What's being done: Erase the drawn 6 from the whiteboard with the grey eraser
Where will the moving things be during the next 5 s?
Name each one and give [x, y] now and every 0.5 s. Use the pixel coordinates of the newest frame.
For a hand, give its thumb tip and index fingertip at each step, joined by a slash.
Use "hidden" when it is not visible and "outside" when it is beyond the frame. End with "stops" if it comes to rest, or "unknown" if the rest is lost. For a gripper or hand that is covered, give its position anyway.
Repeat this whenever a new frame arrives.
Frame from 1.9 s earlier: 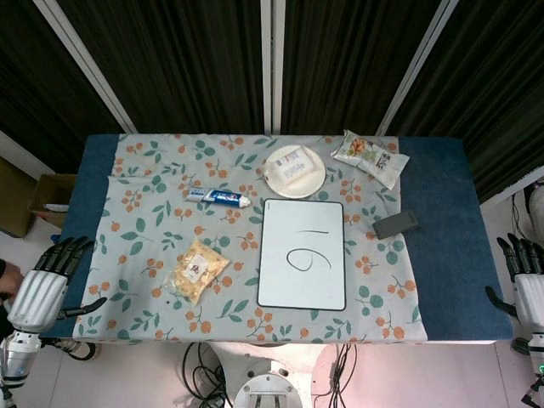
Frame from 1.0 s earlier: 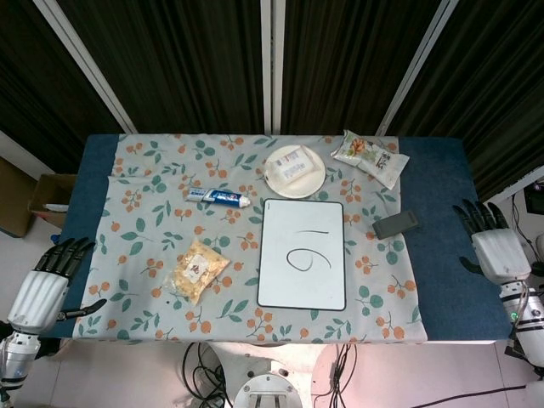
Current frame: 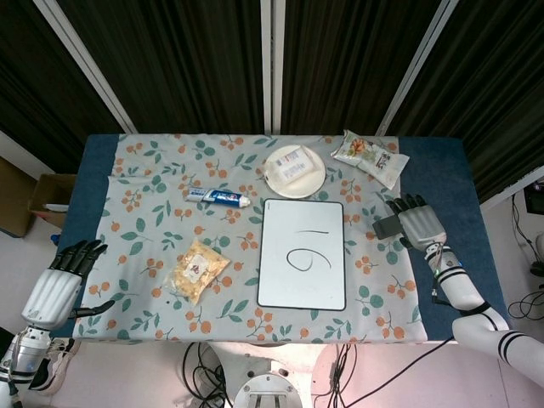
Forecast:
grey eraser: [395, 224] [395, 224] [395, 224] [395, 224] [394, 224] [394, 225] [394, 225] [353, 240] [333, 269] [319, 263] [301, 241]
left robot hand: [114, 302]/[107, 246] [111, 302]/[104, 246] [111, 302]/[103, 246] [110, 303]/[103, 246] [111, 303]/[104, 247] [111, 302]/[103, 246] [111, 302]/[104, 246] [108, 301]/[99, 245] [98, 302]/[87, 245] [96, 302]/[84, 244] [92, 302]/[78, 245]
right robot hand: [401, 239]/[387, 201] [393, 238]/[382, 209] [390, 238]/[380, 212] [389, 238]/[379, 214] [388, 237]/[377, 216] [386, 238]/[377, 218] [386, 238]/[377, 218] [347, 252]/[336, 231] [328, 283]/[311, 264] [315, 278]/[298, 259] [295, 255]/[280, 236]

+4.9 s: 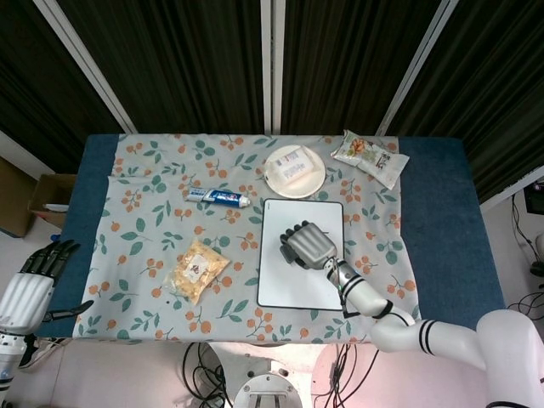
grey eraser: [302, 245] [296, 226] [292, 238] [305, 267] [316, 252] [318, 219] [316, 222] [321, 247] [332, 273] [323, 256] [320, 245]
right robot hand: [297, 259]/[281, 241] [290, 239]/[276, 220] [286, 252]/[273, 232] [300, 282]/[284, 262] [309, 265]/[297, 245] [310, 233]/[302, 210] [308, 235]/[300, 212] [314, 261]/[304, 238] [326, 286]/[314, 264] [315, 269]/[304, 248] [312, 259]/[303, 236]

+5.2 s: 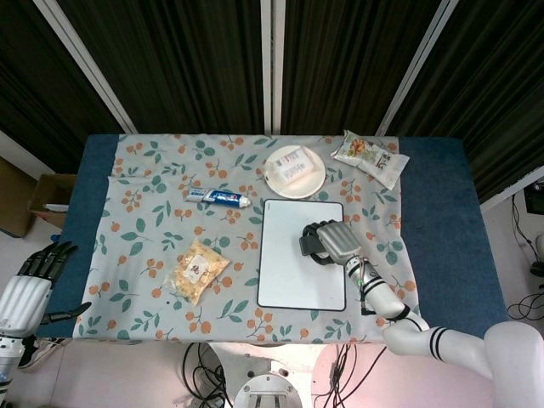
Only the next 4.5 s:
grey eraser: [321, 242] [326, 267] [327, 278] [322, 251] [317, 246] [322, 265] [355, 255] [398, 243] [395, 248] [397, 248]
left robot hand: [91, 303]/[77, 247] [95, 303]/[82, 247] [96, 303]/[84, 247] [93, 303]/[81, 246] [93, 303]/[80, 246] [96, 303]/[83, 246] [98, 303]/[86, 246] stops
right robot hand: [313, 256]/[304, 233] [319, 280]/[309, 257] [320, 292]/[310, 268] [314, 264]/[306, 240] [308, 258]/[300, 235] [314, 278]/[304, 255] [347, 269]/[338, 245] [388, 256]/[382, 232] [387, 260]/[378, 238] [395, 263]/[383, 218]

